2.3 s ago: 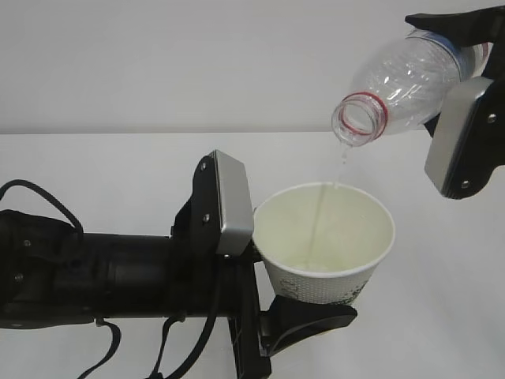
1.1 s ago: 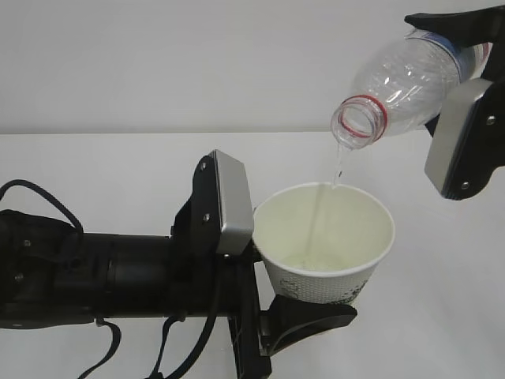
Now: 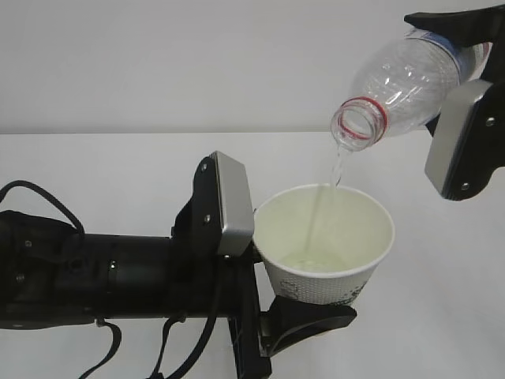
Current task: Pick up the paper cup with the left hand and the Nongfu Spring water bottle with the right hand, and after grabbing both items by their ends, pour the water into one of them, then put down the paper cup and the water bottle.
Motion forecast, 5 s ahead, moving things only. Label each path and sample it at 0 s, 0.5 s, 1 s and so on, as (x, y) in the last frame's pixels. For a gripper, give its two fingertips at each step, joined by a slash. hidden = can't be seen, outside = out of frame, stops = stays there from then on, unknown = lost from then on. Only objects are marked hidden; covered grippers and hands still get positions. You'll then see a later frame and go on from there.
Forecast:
white paper cup: (322, 253) (322, 253) (322, 253) (322, 253) (322, 253) (322, 253) (322, 253) (322, 254) (323, 259) (325, 266) (325, 266)
robot's left gripper: (323, 250)/(343, 304) (323, 250)/(343, 304) (323, 250)/(343, 304) (323, 251)/(343, 304) (322, 251)/(342, 304) (322, 251)/(342, 304) (322, 251)/(342, 304) (322, 251)/(342, 304) (323, 253)/(342, 307) (326, 263)/(343, 319) (326, 263)/(344, 318)

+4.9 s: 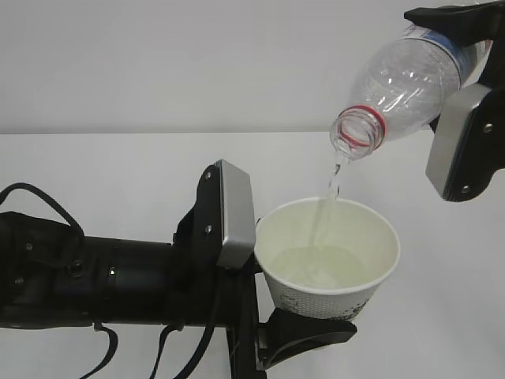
clear water bottle with red label: (418, 81) (418, 79) (420, 76) (420, 76) (420, 77) (420, 77) (420, 77) (420, 76) (422, 69) (427, 48) (438, 30)
robot's right gripper: (405, 77)/(417, 21) (405, 73)/(417, 17) (407, 71)/(419, 15) (407, 71)/(419, 15) (407, 71)/(419, 15) (407, 71)/(419, 15) (407, 70)/(419, 14) (407, 70)/(419, 14) (405, 71)/(422, 13) (400, 71)/(427, 13) (395, 69)/(432, 16)

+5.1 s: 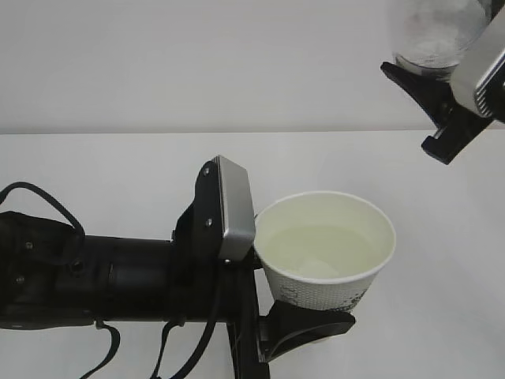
white paper cup: (323, 259) (320, 258) (294, 203) (252, 157) (216, 140) (189, 134) (163, 129) (145, 124) (141, 121) stops
clear water bottle with red label: (440, 28) (444, 33) (449, 43) (440, 70) (424, 95) (417, 110) (409, 125) (399, 135) (393, 140) stops
robot's left gripper: (324, 256)/(343, 310) (319, 257)/(338, 309) (294, 203)/(322, 240) (251, 165)/(283, 190) (197, 141)/(228, 158) (147, 126)/(180, 138) (146, 140)/(177, 152) (143, 135)/(176, 147) stops
robot's right gripper: (395, 68)/(433, 17) (394, 59)/(437, 25) (405, 63)/(448, 35) (394, 97)/(434, 77) (383, 130)/(421, 119) (387, 146)/(424, 137) (381, 157)/(416, 147) (368, 151)/(402, 142) (367, 163)/(399, 155) (363, 160)/(406, 152) (376, 147)/(422, 139)

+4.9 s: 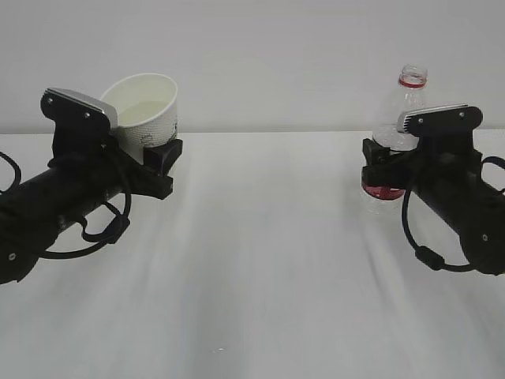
white paper cup: (141, 121) (140, 117) (135, 115) (117, 111) (77, 103) (41, 99) (26, 99) (44, 134) (63, 134) (70, 146) (74, 154)
robot's left gripper: (141, 133)/(173, 145) (140, 130)/(173, 141) (140, 130)/(173, 141) (114, 126)/(148, 133) (75, 121)/(110, 126) (34, 119)/(71, 121) (22, 121)/(59, 122) (41, 152)/(76, 153) (61, 149)/(92, 149) (68, 165)/(100, 164) (64, 164)/(105, 163)
robot's right gripper: (371, 149)/(417, 141) (390, 151)/(440, 142) (406, 157)/(457, 147) (409, 155)/(459, 145) (410, 155)/(459, 146) (410, 155)/(458, 146) (410, 155)/(458, 146) (407, 155)/(455, 146) stops

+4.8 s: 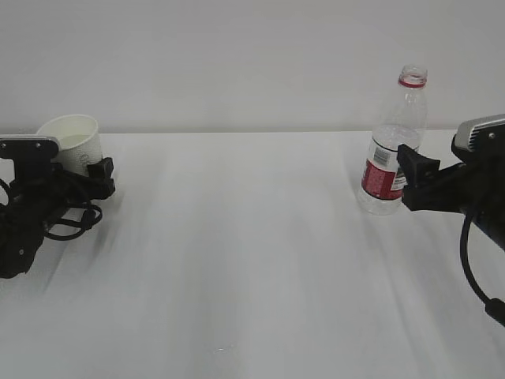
robot's left gripper: (65, 165)/(104, 164) (61, 176)/(103, 174) (41, 194)/(85, 192) (20, 155)/(66, 154) outside/(36, 105) outside outside outside stops
robot's right gripper: (406, 156)/(453, 145) (406, 156)/(453, 145) (406, 156)/(453, 145) (416, 151)/(465, 142) (443, 117)/(496, 109) (471, 104)/outside outside outside outside outside outside

